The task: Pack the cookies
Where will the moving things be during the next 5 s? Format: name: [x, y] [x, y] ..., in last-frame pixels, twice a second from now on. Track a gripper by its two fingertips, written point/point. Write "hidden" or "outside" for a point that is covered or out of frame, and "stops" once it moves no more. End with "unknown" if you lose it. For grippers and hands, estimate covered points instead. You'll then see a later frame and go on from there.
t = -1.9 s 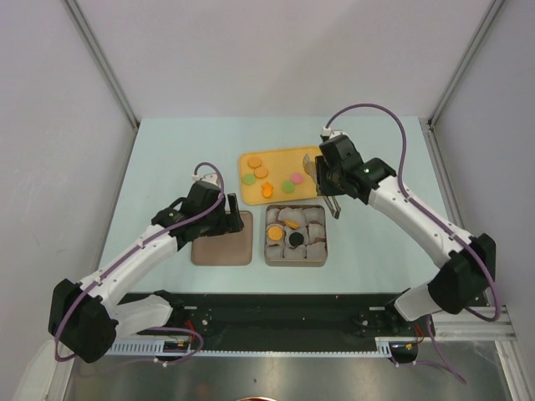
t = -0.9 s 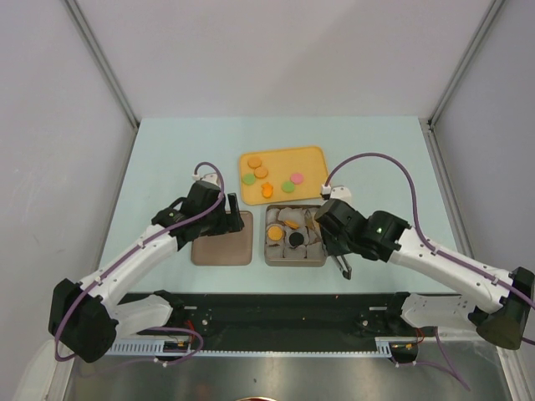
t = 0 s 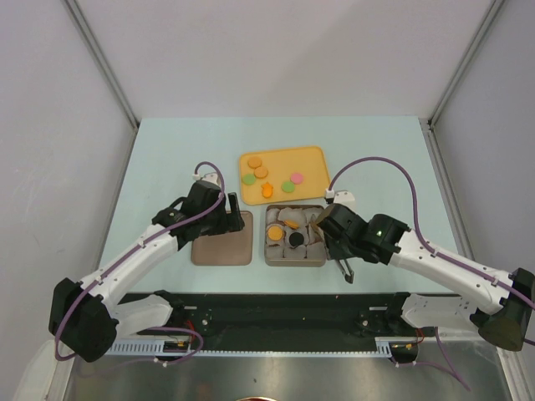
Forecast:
metal tongs: [331, 248] [329, 246] [329, 242] [325, 227] [313, 195] [286, 184] [274, 182] [272, 184] [274, 182] [307, 184] [322, 210]
round orange cookie: [261, 172] [261, 172] [261, 172] [261, 172] [261, 172] [261, 172] [261, 172] [260, 171] [264, 169] [293, 163] [307, 188]
robot's left gripper: [218, 227]/[243, 223] [218, 227]/[243, 223] [218, 227]/[243, 223] [218, 227]/[243, 223] [214, 229]/[239, 224] [206, 227]/[231, 221] stops
robot's right gripper: [329, 250]/[339, 248] [325, 248]/[337, 246] [324, 248]/[338, 246] [321, 241]/[336, 239] [308, 196]/[320, 195] [282, 180]/[293, 178] [271, 187]/[283, 184] [269, 187]/[281, 185] [274, 186]/[283, 183] [302, 180]/[313, 179] [323, 215]/[334, 212]

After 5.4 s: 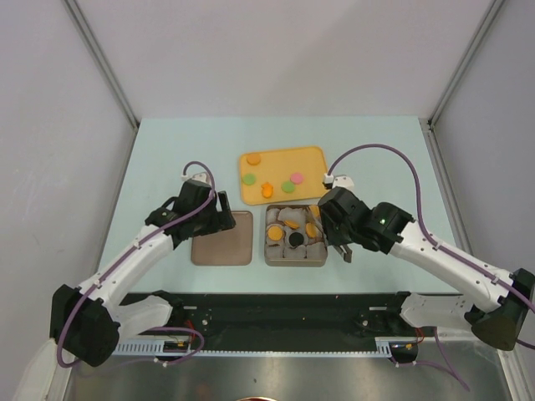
metal tongs: [329, 233] [332, 232] [332, 229] [330, 228] [331, 225] [355, 202] [365, 193] [361, 199] stops
robot's left gripper: [209, 228]/[233, 222] [210, 228]/[234, 222] [210, 228]/[234, 223] [210, 228]/[234, 223] [210, 228]/[234, 223] [211, 228]/[235, 222] [212, 228]/[236, 222] [212, 229]/[236, 223] [212, 229]/[236, 224] [213, 231]/[237, 225] [199, 217]/[222, 209]
robot's right gripper: [326, 235]/[337, 233] [328, 235]/[339, 234] [328, 230]/[339, 229] [325, 231]/[340, 229] [322, 229]/[339, 227] [355, 197]/[360, 199] [362, 193]/[366, 195] [353, 204]/[362, 209] [347, 204]/[371, 214] [331, 182]/[358, 190] [305, 213]/[331, 214]

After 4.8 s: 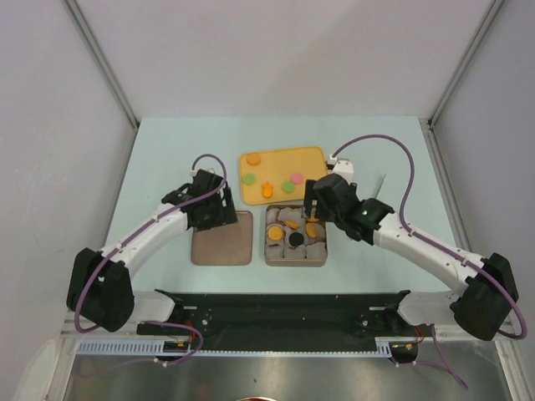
rose-gold tin lid: [222, 238] [222, 238] [222, 238] [223, 237] [223, 229] [219, 214] [245, 206] [258, 205] [263, 204] [273, 207] [290, 199]
robot's left gripper: [210, 226]/[234, 220] [178, 225]/[195, 217] [186, 235]/[198, 230] [195, 233]/[195, 233] [191, 226]/[191, 226] [185, 213]/[185, 213] [212, 200]/[212, 200] [223, 200]/[223, 200] [227, 197]/[227, 197] [229, 195]/[231, 195] [224, 196]/[236, 192]
robot's right gripper: [306, 205]/[333, 207] [301, 212]/[326, 211] [298, 216]/[323, 214] [297, 216]/[322, 215] [295, 216]/[319, 215] [289, 216]/[311, 212] [274, 201]/[291, 197] [276, 199]/[294, 195] [267, 204]/[276, 201] [280, 195]/[282, 194] [296, 187]/[298, 186]

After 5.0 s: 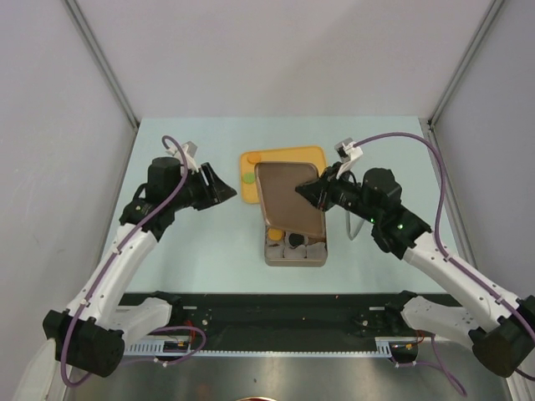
rose-gold tin lid: [290, 199] [306, 180] [321, 191] [325, 199] [319, 201] [317, 201] [317, 202] [311, 194] [297, 191] [289, 206] [302, 211]
robot's left gripper: [224, 196]/[236, 192] [229, 195]/[241, 189] [240, 184]/[255, 176] [260, 182]/[271, 175] [280, 186]/[289, 182] [289, 188]/[291, 187] [290, 188]/[291, 188] [285, 184]/[286, 183] [275, 172]/[276, 172] [273, 197]/[274, 196] [284, 202]/[284, 202]
robot's right gripper: [296, 187]/[298, 186] [304, 180]/[306, 178] [307, 197]/[308, 196] [312, 204]/[313, 202] [303, 207]/[304, 206] [300, 209]/[301, 207] [298, 214]/[305, 202] [313, 225]/[338, 207] [340, 224]/[378, 208] [351, 214]/[385, 207] [340, 212]/[369, 206]

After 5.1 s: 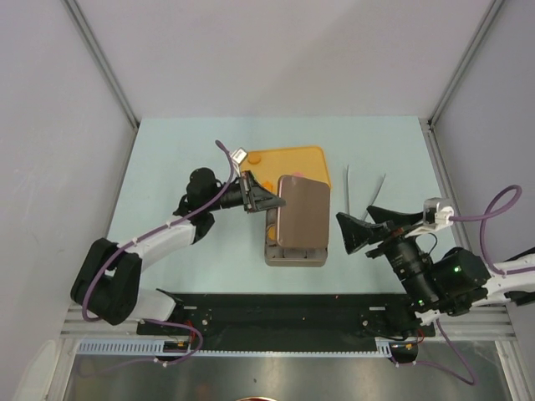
rose-gold tin lid: [303, 211] [303, 220] [303, 218] [299, 218] [301, 222] [301, 222] [296, 222] [289, 218] [281, 225] [285, 229] [286, 228]
robot's left gripper: [285, 202]/[285, 202] [285, 210]/[286, 210] [284, 205]/[284, 204] [279, 206]/[279, 205] [280, 208]/[280, 207] [280, 209]/[280, 208] [278, 211]/[278, 210] [269, 207]/[270, 206] [258, 214]/[259, 213] [257, 225]/[257, 225] [257, 221]/[258, 221]
robot's right gripper: [337, 213]/[366, 206] [306, 179]/[334, 178] [341, 168]/[359, 176] [347, 201]/[352, 203] [344, 212]/[348, 214] [327, 214]/[338, 219] [323, 211]/[334, 217] [324, 211]/[335, 215] [320, 219]/[331, 223] stops

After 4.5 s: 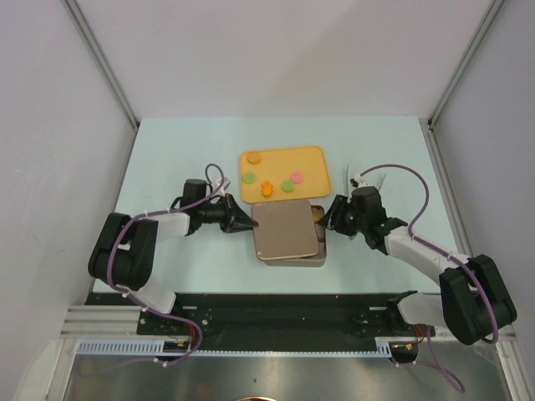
rose-gold tin lid: [285, 229] [286, 228] [287, 227] [293, 229] [293, 231] stops
robot's left gripper: [257, 226]/[257, 225] [258, 221]/[258, 220] [258, 224]/[259, 223] [264, 223]/[265, 223] [264, 227]/[267, 225] [267, 227]/[271, 225] [266, 227]/[271, 224] [264, 224]/[270, 221] [268, 223]/[271, 222] [271, 223]/[274, 222] [273, 222]/[277, 221]

